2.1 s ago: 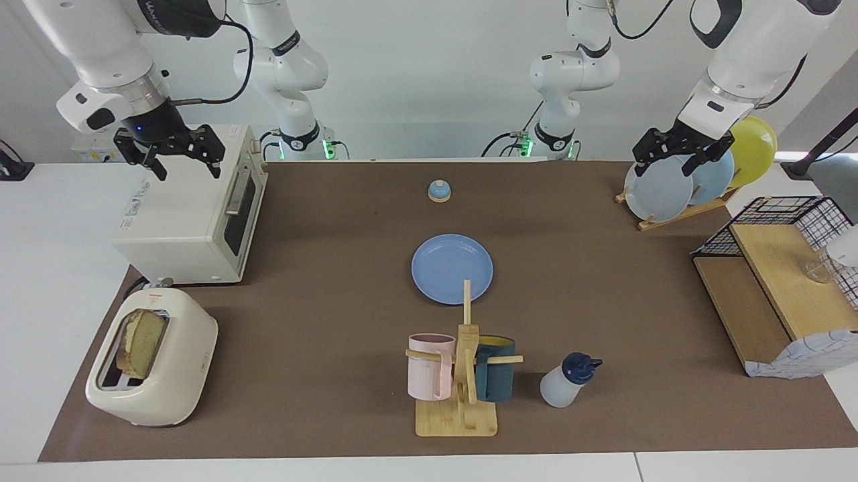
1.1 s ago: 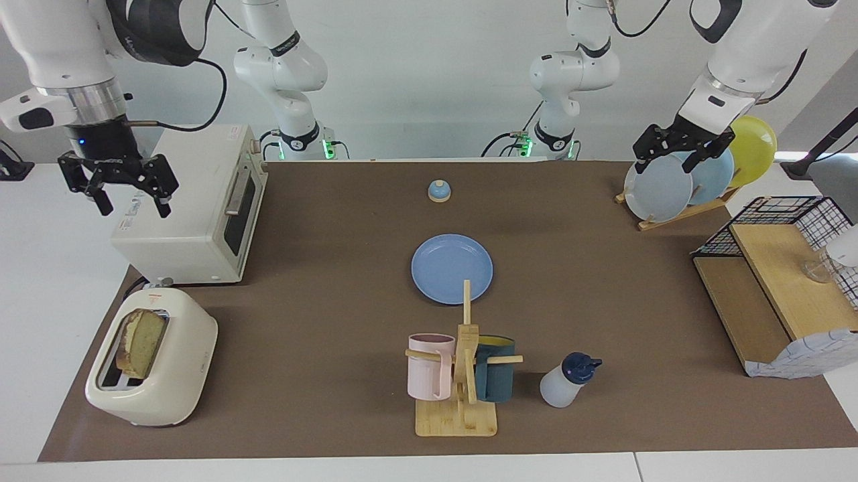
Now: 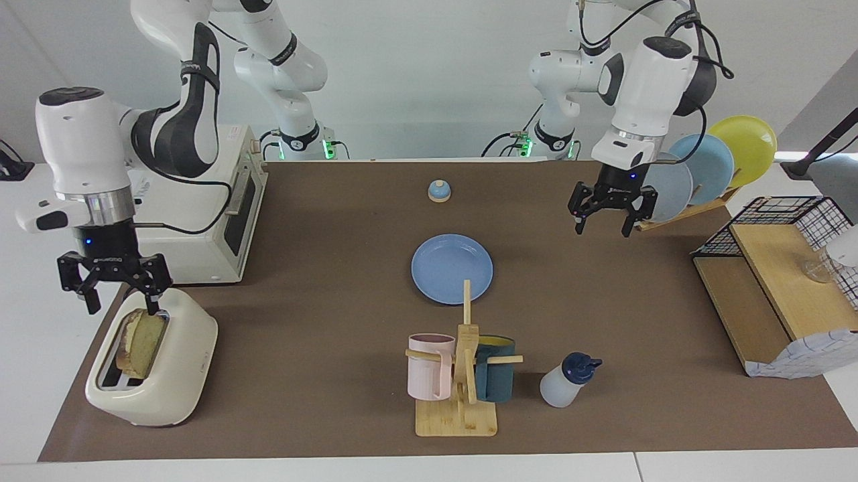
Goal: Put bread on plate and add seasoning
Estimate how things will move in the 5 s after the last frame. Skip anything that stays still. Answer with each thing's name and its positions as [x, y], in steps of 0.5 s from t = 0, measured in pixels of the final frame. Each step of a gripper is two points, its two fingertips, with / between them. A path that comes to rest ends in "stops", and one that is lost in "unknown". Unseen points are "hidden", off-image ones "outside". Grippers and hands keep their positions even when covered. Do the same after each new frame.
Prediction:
slice of bread: [139, 344] [139, 344] [141, 333] [171, 280] [270, 256] [364, 260] [453, 268] [473, 260] [466, 258] [459, 258] [448, 262]
seasoning bottle with blue cap: [567, 380] [567, 380] [567, 380] [567, 380] [567, 380] [567, 380] [567, 380] [567, 380] [568, 383] [580, 379] [601, 350]
robot's left gripper: [585, 231]/[629, 233] [536, 280]/[575, 285] [527, 306]/[564, 311] [525, 337]/[564, 335] [536, 360]/[576, 357] [543, 369]/[584, 365] [549, 378]/[591, 374] [542, 393]/[582, 388] [552, 397]/[577, 394] [563, 395]/[586, 392] [588, 370]/[613, 369]
robot's right gripper: [97, 311]/[152, 313] [103, 328]/[151, 329] [125, 334]/[131, 334] [156, 262]/[161, 261] [280, 246]/[284, 245] [354, 248]/[358, 248] [446, 258]/[449, 258] [469, 252]/[472, 251] [458, 253]/[461, 252] [451, 252]/[454, 251] [427, 258]/[430, 258]

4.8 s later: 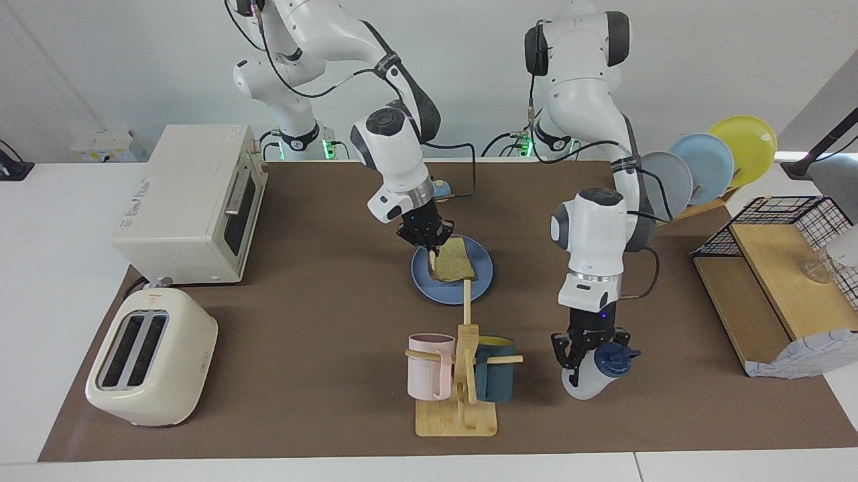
seasoning bottle with blue cap: [597, 370] [608, 313] [607, 246] [581, 203] [552, 185] [538, 179] [536, 178] stops
robot's left gripper: [579, 384]/[603, 382] [594, 325]/[621, 331] [593, 248]/[615, 262] [576, 205]/[590, 222] [544, 187]/[553, 204] [533, 183]/[542, 200] stops
robot's right gripper: [435, 256]/[438, 256] [417, 263]/[420, 264] [402, 252]/[433, 252] [407, 234]/[444, 231] [424, 170]/[463, 163] [476, 142]/[506, 133] [493, 147]/[515, 139] [511, 154]/[527, 148] [517, 153]/[523, 151] [519, 153]/[524, 152] [514, 160]/[518, 159]

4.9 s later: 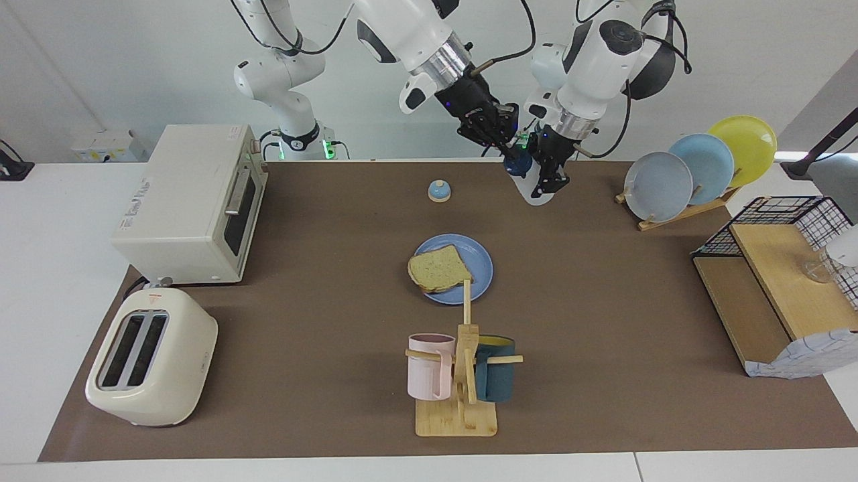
seasoning bottle with blue cap: [530, 177] [534, 179] [533, 190] [519, 216] [504, 238] [504, 240] [502, 248] [499, 258] [504, 268] [493, 262] [502, 265]
robot's left gripper: [528, 180]/[537, 196] [531, 182]/[540, 197] [535, 189]/[546, 203] [521, 221]/[531, 235] [511, 239]/[517, 253] [522, 237]/[528, 250] [523, 240]/[523, 253] [506, 244]/[502, 256] [531, 268]/[527, 280] [496, 252]/[489, 263] [538, 267]/[535, 280]
robot's right gripper: [516, 158]/[518, 157] [482, 172]/[507, 169] [282, 205]/[324, 208] [190, 178]/[235, 181] [194, 168]/[238, 171] [178, 171]/[223, 174] [177, 174]/[221, 177] [177, 175]/[222, 177] [179, 172]/[225, 173] stops

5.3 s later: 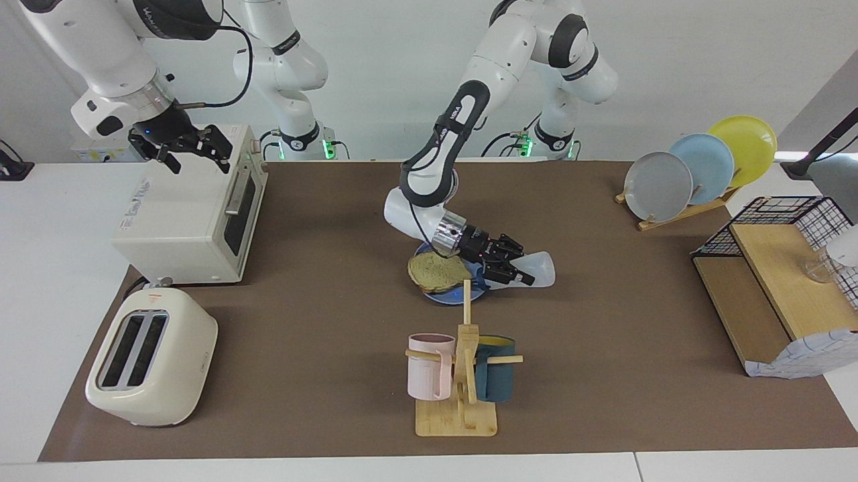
seasoning bottle with blue cap: [516, 272] [479, 256] [504, 261] [548, 271] [589, 298] [601, 334] [591, 362] [589, 371] stops
robot's left gripper: [539, 269]/[535, 282] [501, 255]/[495, 266] [528, 263]/[527, 274] [551, 271]/[566, 278] [586, 306]/[612, 312] [585, 345]/[610, 348] [583, 380]/[607, 382] [576, 384]/[599, 387] [574, 384]/[596, 386] [569, 382]/[599, 385] [565, 379]/[602, 383]

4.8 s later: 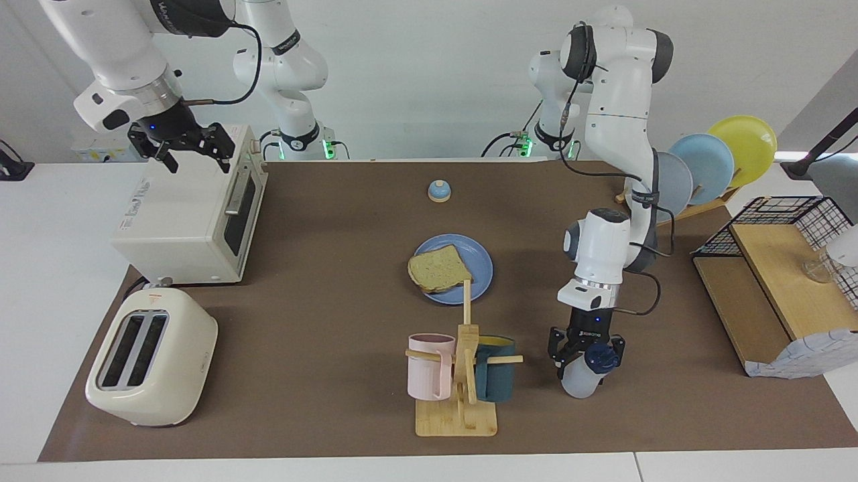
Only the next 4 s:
robot's left gripper: [566, 379]/[602, 383] [564, 377]/[601, 381] [564, 365]/[604, 369] [550, 308]/[591, 313] [560, 237]/[606, 239] [658, 191]/[708, 196] [663, 178]/[713, 184] [664, 176]/[711, 175] [643, 178]/[690, 178]

